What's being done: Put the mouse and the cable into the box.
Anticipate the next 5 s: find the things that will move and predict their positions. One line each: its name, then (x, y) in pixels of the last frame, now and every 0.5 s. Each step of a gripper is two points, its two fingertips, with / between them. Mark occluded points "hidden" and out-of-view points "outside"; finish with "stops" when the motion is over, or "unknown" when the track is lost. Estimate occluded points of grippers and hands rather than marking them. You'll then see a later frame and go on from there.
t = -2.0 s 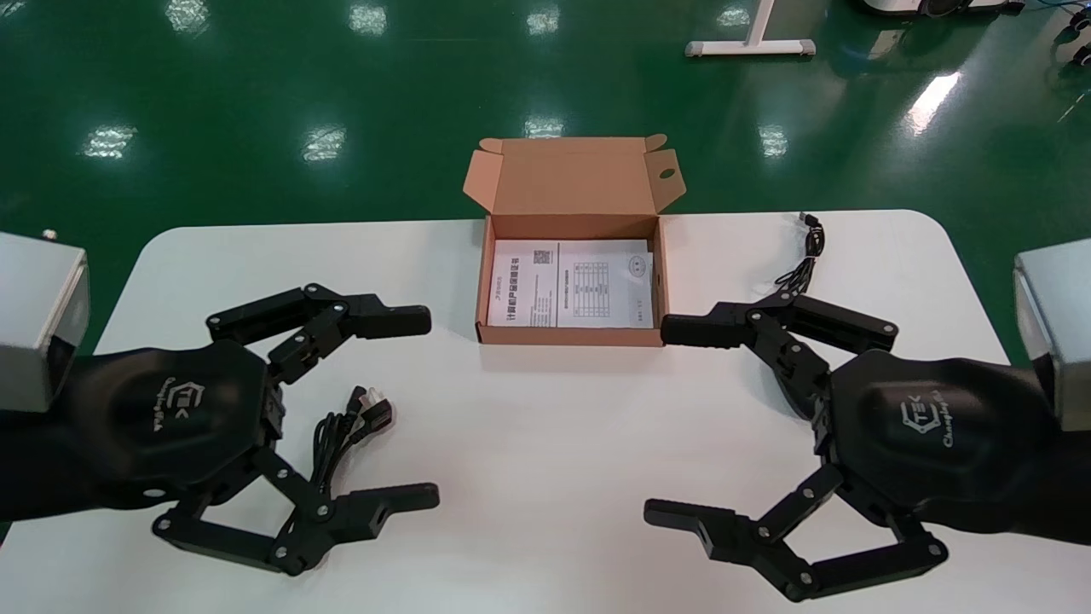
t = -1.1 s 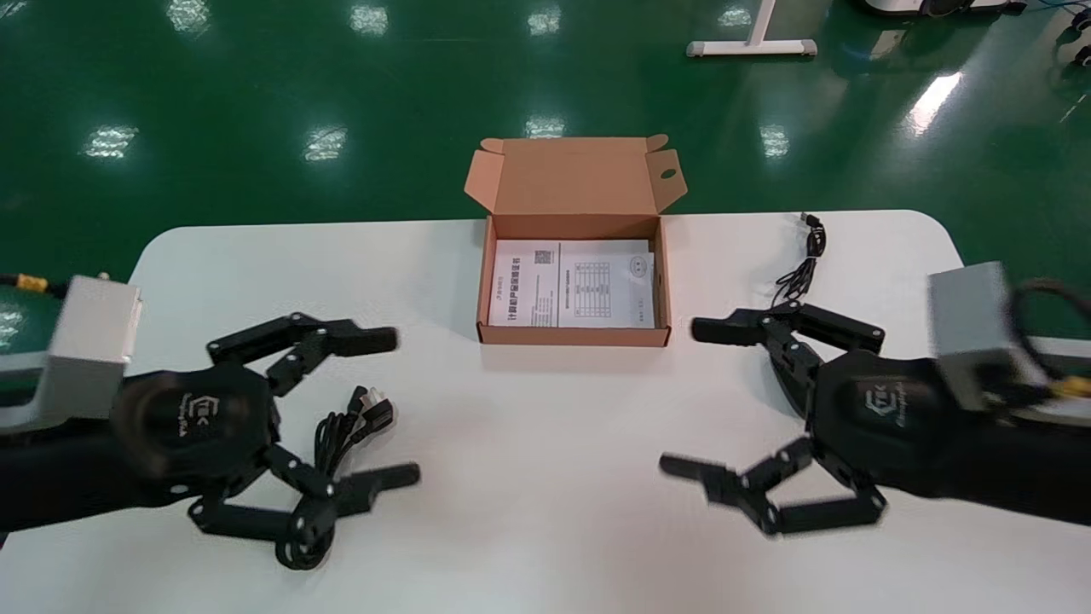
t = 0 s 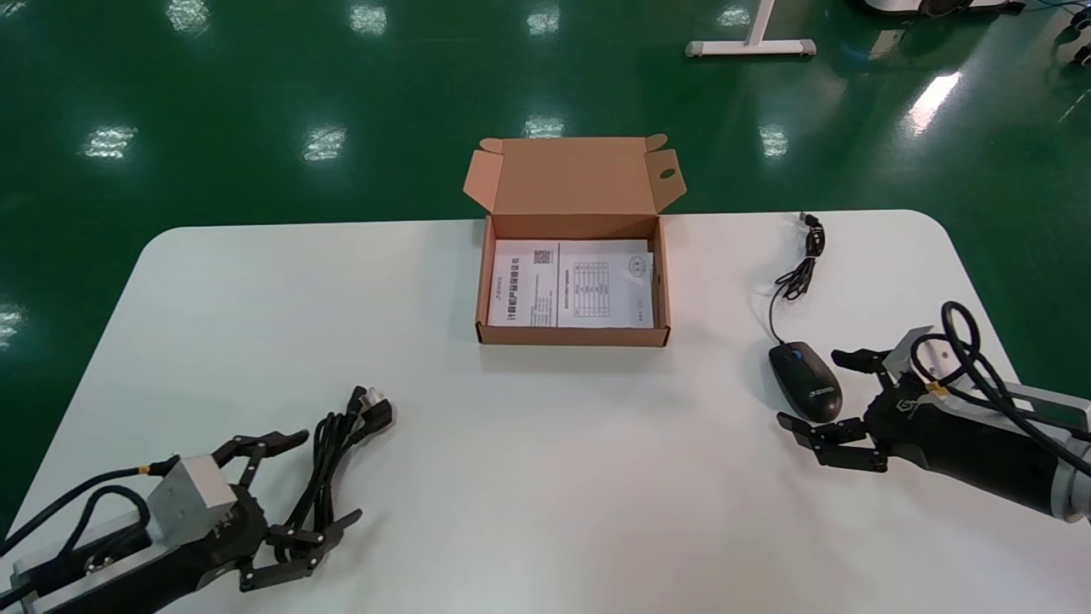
black wired mouse: (806, 380) (806, 380) (806, 380) (806, 380) (805, 378) (805, 377) (805, 377) (805, 376) (807, 373) (813, 351) (825, 211)
black power cable: (329, 472) (329, 472) (329, 472) (329, 472) (329, 472) (329, 472) (329, 472) (331, 472) (344, 471) (364, 461) (394, 366)
robot's left gripper: (347, 513)/(309, 448) (321, 528)/(277, 472) (321, 537)/(274, 484) (321, 541)/(273, 489) (322, 540)/(275, 488) (326, 543)/(279, 492) (328, 547)/(282, 496) (328, 543)/(286, 497) (325, 529)/(300, 501) (358, 496)/(349, 485) (347, 376)/(341, 370)
robot's right gripper: (786, 403)/(829, 355) (795, 409)/(839, 365) (802, 402)/(849, 362) (801, 401)/(848, 364) (786, 380)/(834, 344) (777, 381)/(826, 346) (781, 387)/(829, 353) (781, 384)/(824, 354) (785, 376)/(814, 356) (803, 322)/(831, 303) (814, 195)/(847, 171)

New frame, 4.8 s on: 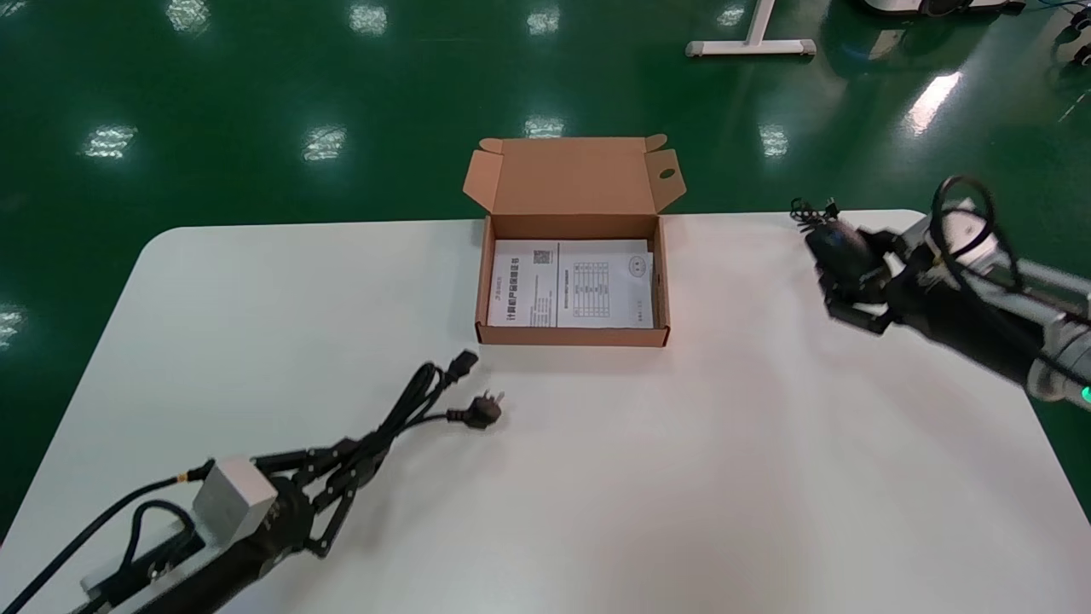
black wired mouse: (840, 254) (794, 125) (699, 114) (636, 211) (599, 262) (585, 280) (593, 280) (599, 278) (594, 284) (588, 292) (588, 292)
black power cable: (409, 414) (363, 269) (425, 211) (406, 224) (400, 242) (404, 263) (411, 271) (423, 270) (478, 237) (566, 200) (572, 236)
robot's left gripper: (360, 419)/(354, 413) (339, 304)/(333, 298) (388, 252)/(383, 246) (370, 261)/(364, 255) (361, 283)/(356, 277) (371, 293)/(366, 287) (378, 300)/(373, 294) (393, 294)/(388, 288) (441, 262)/(437, 255) (530, 232)/(527, 226) (547, 254)/(545, 248)
robot's right gripper: (821, 236)/(852, 214) (769, 135)/(802, 106) (680, 155)/(707, 122) (617, 240)/(637, 209) (562, 267)/(579, 237) (573, 284)/(589, 255) (578, 290)/(593, 260) (589, 286)/(605, 257) (603, 272)/(625, 233) (682, 226)/(721, 175) (689, 225)/(732, 171)

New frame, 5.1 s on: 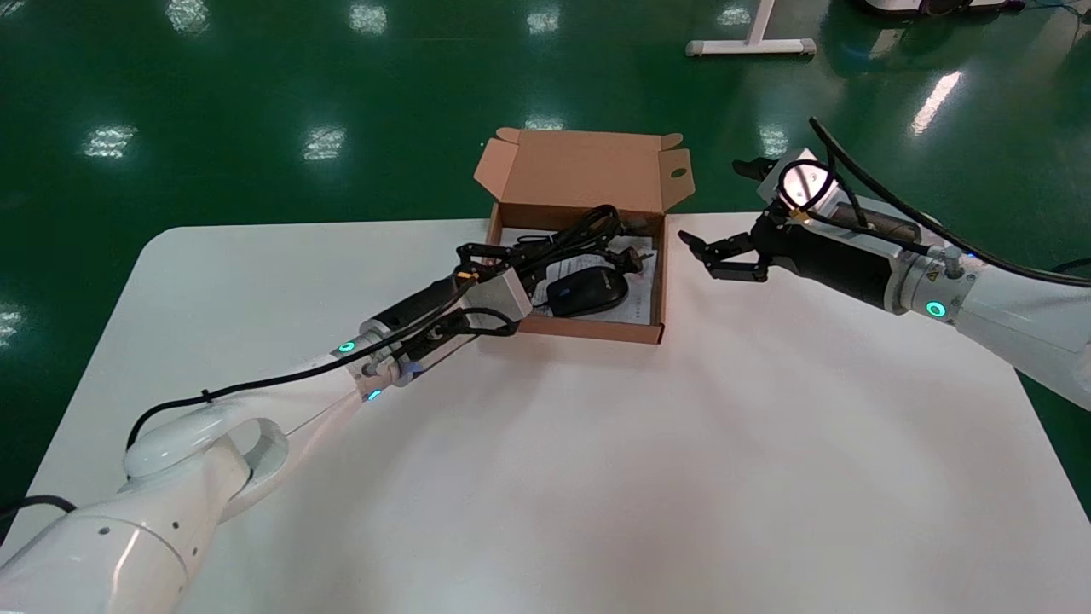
black power cable: (573, 244) (564, 259) (559, 265) stops
robot's left gripper: (547, 255)/(545, 249) (545, 251)/(540, 240) (549, 218)/(531, 191) (525, 203)/(486, 151) (491, 214)/(443, 139) (462, 290)/(425, 191) (427, 470)/(419, 334) (419, 510)/(418, 365) (420, 502)/(418, 358) stops
robot's right gripper: (689, 225)/(732, 171) (691, 221)/(735, 167) (706, 158)/(760, 107) (728, 117)/(791, 65) (736, 112)/(800, 50) (715, 187)/(765, 106) (684, 412)/(701, 287) (682, 494)/(688, 350) (682, 473)/(691, 334) (682, 466)/(692, 329) (682, 464)/(692, 328)

